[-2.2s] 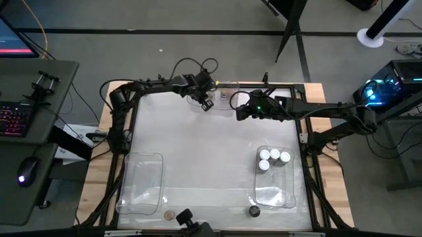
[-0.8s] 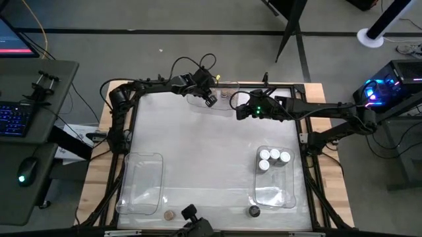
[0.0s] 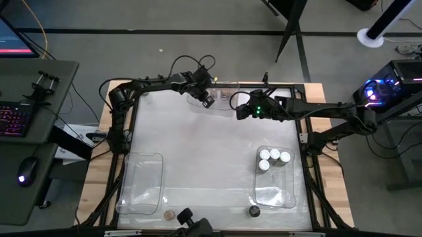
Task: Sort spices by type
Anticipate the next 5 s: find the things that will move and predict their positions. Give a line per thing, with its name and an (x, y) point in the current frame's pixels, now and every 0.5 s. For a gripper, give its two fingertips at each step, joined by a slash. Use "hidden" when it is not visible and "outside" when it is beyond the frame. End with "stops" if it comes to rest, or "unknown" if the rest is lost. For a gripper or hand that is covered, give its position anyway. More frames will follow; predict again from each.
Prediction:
small brown spice jar: (224, 93) (229, 94) (231, 95) (224, 95) (219, 98) stops
robot's left gripper: (206, 97)/(206, 97) (213, 95)/(213, 95) (213, 89)/(213, 89) (199, 97)/(199, 97) (194, 110)/(194, 110) (204, 100)/(204, 100) (211, 102)/(211, 102) (214, 98)/(214, 98) (201, 84)/(201, 84) (184, 112)/(184, 112) (182, 149)/(182, 151)
robot's right gripper: (237, 109)/(245, 107) (237, 109)/(245, 107) (237, 108)/(245, 107) (238, 99)/(246, 98) (238, 99)/(246, 98) (238, 99)/(246, 98) (238, 99)/(246, 98) (238, 99)/(246, 98) (238, 100)/(246, 99) (233, 114)/(239, 110) (231, 114)/(237, 110)

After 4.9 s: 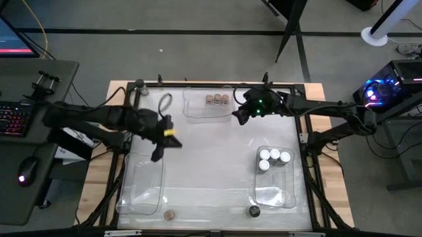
small brown spice jar: (169, 215) (169, 215) (169, 215) hidden hidden hidden hidden hidden (205, 78) (203, 86) (201, 95)
robot's left gripper: (182, 144)/(182, 144) (174, 171)/(170, 179) (167, 209)/(160, 217) (173, 218)/(164, 232) (172, 211)/(165, 225) (171, 207)/(165, 221) (173, 211)/(169, 221) (197, 188)/(197, 196) (197, 94)/(199, 99) (200, 94)/(202, 99) (199, 97)/(200, 102)
robot's right gripper: (232, 114)/(238, 109) (223, 131)/(226, 126) (225, 158)/(229, 153) (229, 163)/(233, 157) (231, 164)/(236, 157) (232, 164)/(236, 157) (232, 164)/(237, 157) (232, 166)/(236, 159) (225, 150)/(229, 144) (223, 129)/(229, 126) (224, 127)/(230, 123)

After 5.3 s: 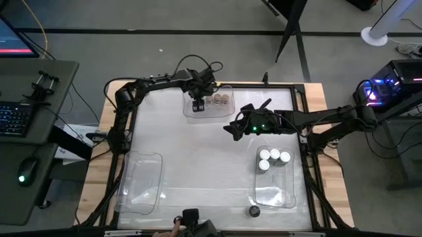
black-capped jar of green spice: (142, 88) hidden hidden hidden hidden hidden hidden hidden (154, 97) (152, 101) (149, 108)
robot's left gripper: (200, 95)/(201, 103) (202, 88)/(203, 97) (163, 84)/(169, 88) (145, 75)/(145, 75) (138, 74)/(138, 74) (138, 76)/(138, 76) (141, 81)/(141, 81) (148, 89)/(148, 89) (145, 84)/(145, 84) (149, 89)/(149, 89) (151, 93)/(151, 93)

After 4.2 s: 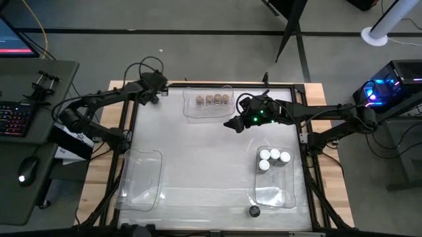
black-capped jar of green spice: (154, 97) (151, 104) (148, 111) (146, 115) (145, 119) (144, 122) (145, 122) (152, 112) (170, 86) (187, 64) (187, 59)
robot's left gripper: (149, 85)/(149, 85) (149, 90)/(149, 90) (153, 97)/(153, 97) (165, 118)/(165, 118) (149, 114)/(149, 115) (137, 111)/(145, 112) (139, 121)/(149, 119) (149, 118)/(154, 117) (182, 82)/(182, 80) (190, 59)/(191, 58) (190, 55)/(190, 53)
robot's right gripper: (224, 124)/(229, 122) (224, 121)/(229, 118) (224, 121)/(229, 118) (224, 121)/(229, 118) (225, 121)/(229, 117) (225, 120)/(230, 115) (225, 120)/(230, 116) (225, 120)/(230, 116) (217, 111)/(219, 107) (199, 82)/(204, 82) (192, 72)/(196, 73)

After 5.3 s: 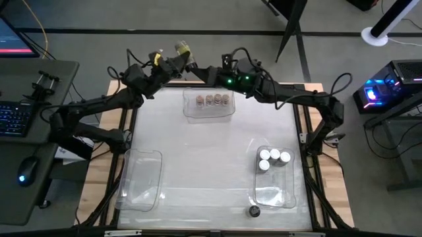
black-capped jar of green spice: (187, 56) (189, 60) (194, 73) (202, 98) (209, 122) (212, 144) (209, 150) (206, 150) (204, 149) (197, 144) (169, 129)
robot's left gripper: (191, 55)/(190, 54) (197, 62)/(196, 61) (196, 61)/(195, 59) (177, 48)/(176, 48) (174, 105)/(175, 113) (192, 142)/(189, 156) (193, 138)/(192, 153) (198, 142)/(197, 158) (201, 142)/(200, 157) (195, 141)/(195, 148) (164, 129)/(166, 135)
robot's right gripper: (192, 69)/(195, 70) (191, 69)/(194, 71) (191, 71)/(194, 73) (200, 67)/(202, 67) (215, 128)/(218, 123) (219, 149)/(221, 141) (219, 156)/(219, 147) (210, 154)/(211, 145) (209, 154)/(209, 145) (209, 155)/(210, 137) (199, 139)/(202, 121)

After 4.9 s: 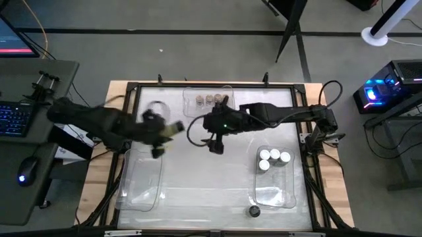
black-capped jar of green spice: (171, 130) (161, 128) (151, 131) (152, 133) (154, 135) (157, 135) (160, 136) (165, 145) (158, 157) (155, 163) hidden
robot's left gripper: (171, 131)/(173, 138) (163, 129)/(165, 134) (157, 133)/(159, 137) (158, 135)/(160, 140) (158, 136)/(161, 141) (159, 136)/(162, 141) (163, 140)/(165, 147) (150, 170)/(152, 176) (139, 191)/(140, 191) (145, 189)/(145, 189) (156, 187)/(156, 187)
robot's right gripper: (203, 139)/(207, 121) (170, 127)/(176, 115) (167, 127)/(173, 118) (159, 127)/(167, 120) (149, 133)/(158, 126) (149, 130)/(156, 124) (153, 130)/(158, 125) (166, 131)/(170, 124) (150, 160)/(152, 154) (150, 160)/(153, 152) (158, 161)/(161, 153)

